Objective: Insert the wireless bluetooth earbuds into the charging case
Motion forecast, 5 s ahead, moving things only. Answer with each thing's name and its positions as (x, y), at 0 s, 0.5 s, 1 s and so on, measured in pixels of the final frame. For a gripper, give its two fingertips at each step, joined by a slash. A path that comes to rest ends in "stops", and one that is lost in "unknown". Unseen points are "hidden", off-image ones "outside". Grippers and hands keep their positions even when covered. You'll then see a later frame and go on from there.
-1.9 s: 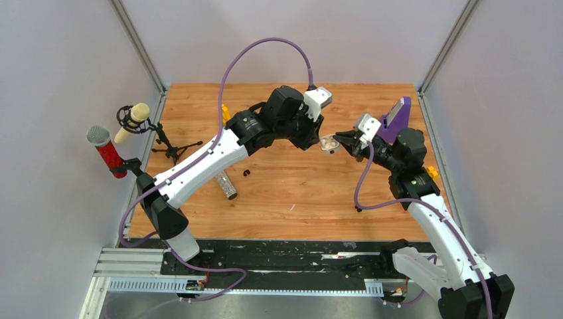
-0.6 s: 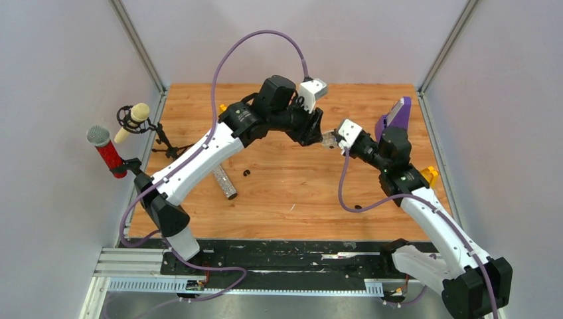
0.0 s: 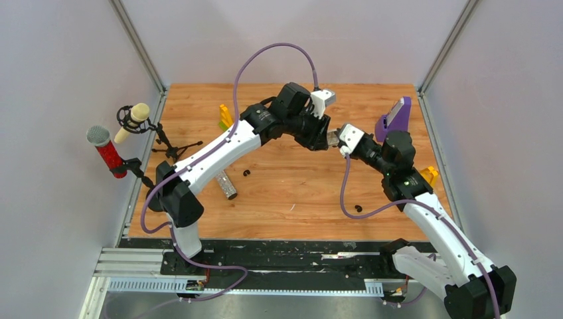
white charging case: (333, 139) (333, 141) (333, 141) (332, 142) (331, 142) (329, 144) (325, 137) (318, 136) stops
robot's left gripper: (321, 143)/(328, 148) (322, 140)/(328, 144) (323, 141)/(328, 144) (325, 143)/(330, 146) (321, 139)/(330, 146) (292, 108)/(310, 123) (295, 131)/(305, 145) (306, 135)/(312, 148) (308, 139)/(315, 150) (316, 143)/(320, 150) (316, 143)/(319, 146)
robot's right gripper: (335, 131)/(336, 129) (334, 134)/(335, 132) (333, 134)/(335, 132) (332, 135)/(334, 133) (332, 135)/(334, 133) (332, 137)/(333, 135) (334, 125)/(335, 123) (324, 127)/(326, 126) stops

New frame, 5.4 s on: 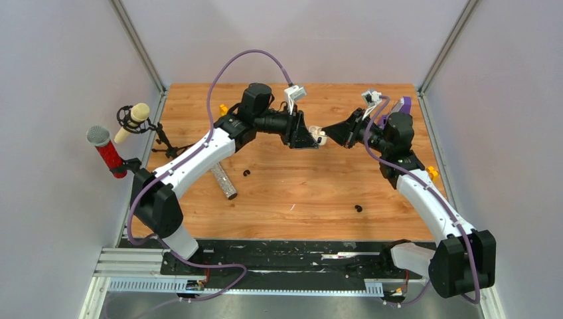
white charging case: (318, 136) (317, 138) (317, 139) (318, 167) (320, 192) (327, 189) (327, 189) hidden hidden hidden hidden
robot's left gripper: (314, 140)/(319, 146) (313, 138)/(318, 144) (314, 139)/(318, 143) (315, 138)/(318, 142) (291, 128)/(297, 134) (283, 135)/(295, 146) (263, 143)/(276, 159) (255, 141)/(270, 158) stops
robot's right gripper: (322, 129)/(323, 128) (321, 133)/(322, 132) (321, 132)/(322, 132) (325, 131)/(333, 124) (335, 132)/(350, 116) (325, 169)/(335, 149) (324, 189)/(335, 172) (325, 198)/(331, 186) (327, 174)/(333, 164) (343, 136)/(350, 129) (346, 141)/(351, 132)

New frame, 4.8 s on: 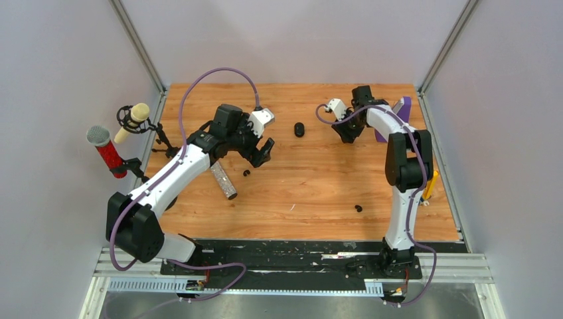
black charging case: (299, 130) (299, 130) (299, 130) (299, 130) (299, 130) (301, 130) (304, 140) hidden hidden hidden hidden
robot's left gripper: (254, 141)/(269, 158) (254, 141)/(269, 158) (254, 140)/(269, 156) (250, 136)/(266, 153) (246, 134)/(263, 150) (246, 133)/(263, 149) (241, 131)/(260, 142) (269, 136)/(282, 135) (283, 134)/(292, 130) (292, 145)/(300, 144) (297, 148)/(300, 147)
robot's right gripper: (345, 141)/(350, 133) (345, 146)/(351, 136) (341, 123)/(354, 106) (300, 106)/(319, 97) (289, 128)/(308, 122) (296, 129)/(304, 126) (302, 141)/(309, 136) (303, 138)/(310, 131) (298, 147)/(303, 138) stops

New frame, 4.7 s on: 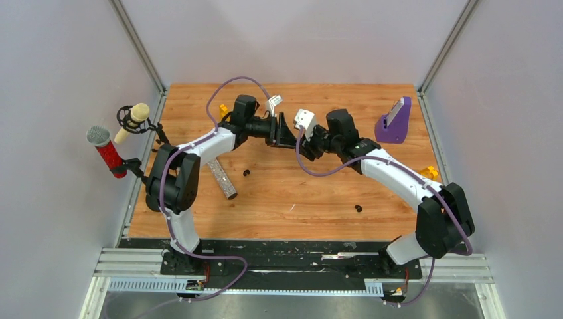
black charging case: hidden hidden (304, 147) (300, 149) (302, 159) (302, 163) (303, 163) (303, 163) (303, 161) stops
robot's left gripper: (295, 147)/(301, 145) (299, 147)/(300, 146) (299, 146)/(301, 145) (295, 148)/(295, 150) (296, 157)/(296, 160) (297, 160)/(297, 163) (297, 161)/(296, 164) (297, 162)/(296, 164) (297, 158)/(296, 162) stops
robot's right gripper: (297, 149)/(302, 140) (296, 150)/(301, 140) (297, 152)/(307, 129) (316, 151)/(321, 133) (310, 157)/(311, 146) (304, 162)/(304, 157) (310, 157)/(310, 153) (315, 153)/(319, 146) (313, 158)/(313, 146) (308, 163)/(307, 153) (310, 160)/(310, 157)

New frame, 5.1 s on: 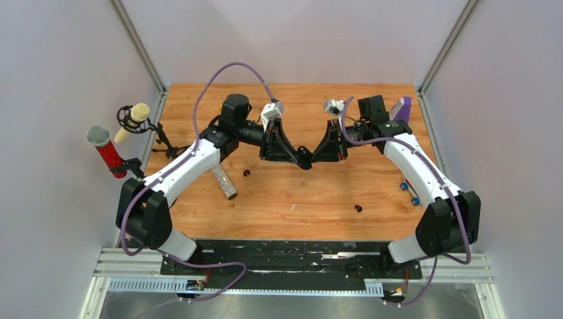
black charging case: (304, 158) (304, 162) (305, 178) (305, 190) (303, 190) stops
robot's left gripper: (298, 157)/(297, 161) (296, 149)/(295, 165) (286, 135)/(292, 155) (297, 167)/(298, 184) (302, 172)/(303, 188) (301, 170)/(303, 183) (303, 177)/(304, 186) (302, 179)/(303, 187) (302, 179)/(303, 188) (302, 180)/(303, 190) (302, 183)/(303, 190)
robot's right gripper: (310, 159)/(310, 157) (312, 156)/(312, 154) (315, 179)/(315, 176) (314, 188)/(314, 185) (315, 189)/(315, 186) (308, 185)/(309, 182) stops

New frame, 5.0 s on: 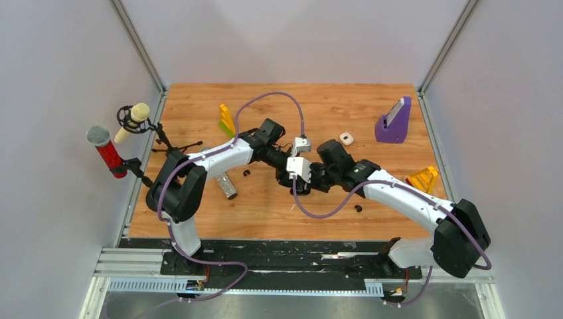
robot's right gripper: (306, 186)/(306, 183) (306, 185)/(307, 183) (306, 185)/(307, 182) (306, 188)/(307, 179) (306, 194)/(309, 170) (338, 190)/(345, 163) (362, 215)/(367, 196) (366, 206)/(369, 198) (357, 209)/(359, 202) (346, 215)/(347, 208) (347, 213)/(349, 205)

